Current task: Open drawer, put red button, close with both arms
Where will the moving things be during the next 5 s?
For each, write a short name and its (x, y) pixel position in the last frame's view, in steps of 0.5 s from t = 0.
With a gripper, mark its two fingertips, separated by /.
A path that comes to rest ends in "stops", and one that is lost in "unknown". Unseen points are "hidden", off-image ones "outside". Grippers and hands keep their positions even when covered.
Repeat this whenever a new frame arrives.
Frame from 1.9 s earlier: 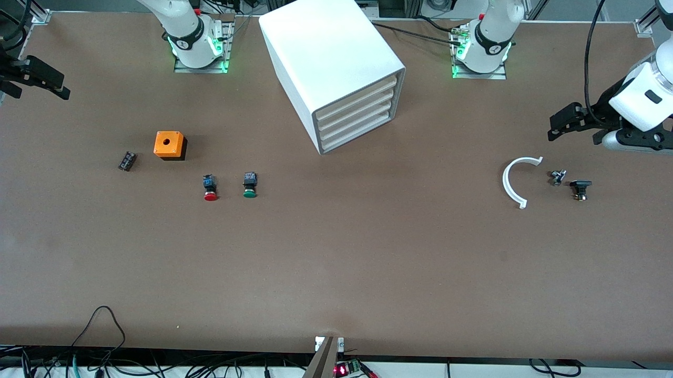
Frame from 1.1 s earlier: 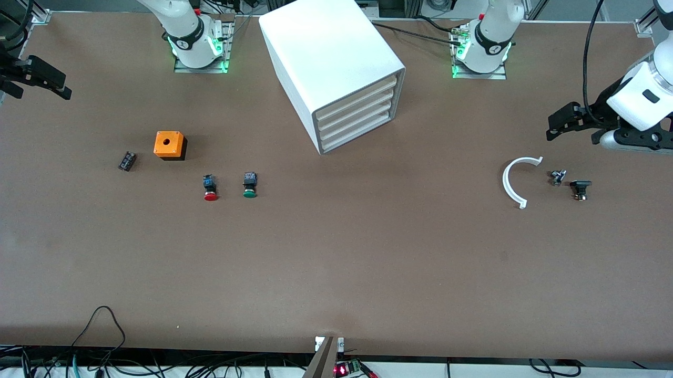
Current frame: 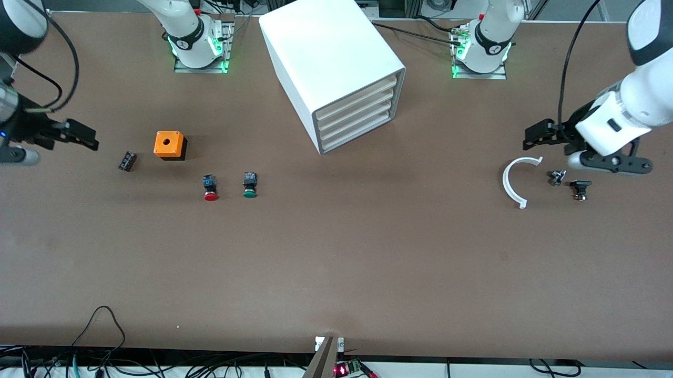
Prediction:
white drawer: (339, 69) (339, 69) (339, 69) (339, 69) (339, 69) (349, 89) (365, 117) (372, 130) (376, 139) stops
robot's left gripper: (525, 146)/(562, 151) (457, 158)/(485, 164) (417, 143)/(436, 149) (380, 112)/(393, 120) (357, 101)/(370, 109) (364, 111)/(367, 113) (388, 143)/(390, 145) (397, 160)/(408, 166) (426, 176)/(448, 190) (463, 182)/(489, 196) (535, 157)/(569, 173)
robot's right gripper: (55, 146)/(95, 147) (100, 179)/(136, 178) (103, 181)/(139, 180) (104, 181)/(141, 179) (112, 181)/(149, 178) (127, 195)/(162, 192) (167, 200)/(200, 199) (182, 198)/(212, 197) (191, 189)/(219, 184) (192, 187)/(220, 181) (198, 185)/(224, 179)

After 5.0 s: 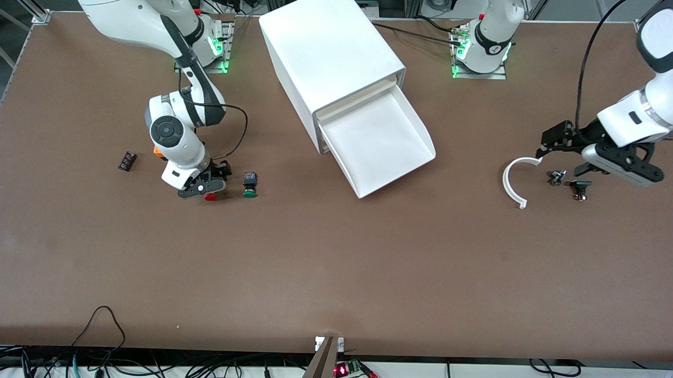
red push button: (210, 188) (210, 188) (217, 187) (229, 186) (242, 185) (298, 169) (353, 154) (370, 138) stops
robot's left gripper: (537, 156)/(572, 173) (559, 143)/(599, 150) (558, 140)/(600, 144) (555, 140)/(598, 144) (556, 139)/(599, 143) (556, 139)/(599, 144) (556, 143)/(599, 147) (555, 144)/(598, 149) (556, 144)/(598, 149) (555, 145)/(597, 149) (549, 147)/(590, 151)
robot's right gripper: (199, 185)/(224, 179) (201, 184)/(217, 181) (209, 184)/(219, 182) (209, 191)/(219, 188) (216, 191)/(228, 186) (288, 173)/(295, 162) (344, 163)/(345, 151) (362, 150)/(359, 141) (363, 153)/(360, 143) (366, 152)/(361, 141) (362, 163)/(362, 135)

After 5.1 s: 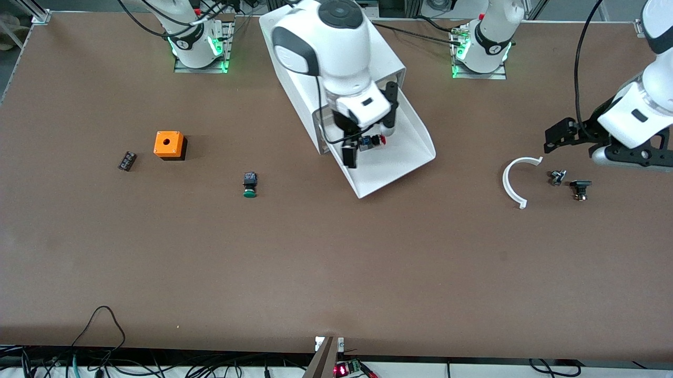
white drawer: (376, 139) (376, 139) (376, 139) (376, 139) (360, 113) (352, 96) (343, 79) (339, 69) stops
red push button: (371, 141) (371, 141) (371, 141) (371, 141) (356, 118) hidden hidden hidden hidden hidden hidden
robot's left gripper: (546, 150)/(587, 154) (499, 182)/(533, 180) (436, 196)/(464, 187) (400, 186)/(425, 175) (374, 160)/(400, 151) (355, 127)/(382, 122) (354, 125)/(382, 121) (385, 167)/(411, 159) (454, 181)/(488, 180) (514, 159)/(552, 167) (560, 141)/(602, 147)
robot's right gripper: (351, 168)/(357, 139) (264, 208)/(297, 187) (189, 211)/(227, 209) (114, 186)/(154, 194) (37, 149)/(83, 156) (6, 107)/(55, 113) (9, 100)/(55, 105) (39, 108)/(84, 109) (52, 104)/(95, 106) (44, 111)/(88, 114) (35, 117)/(79, 121)

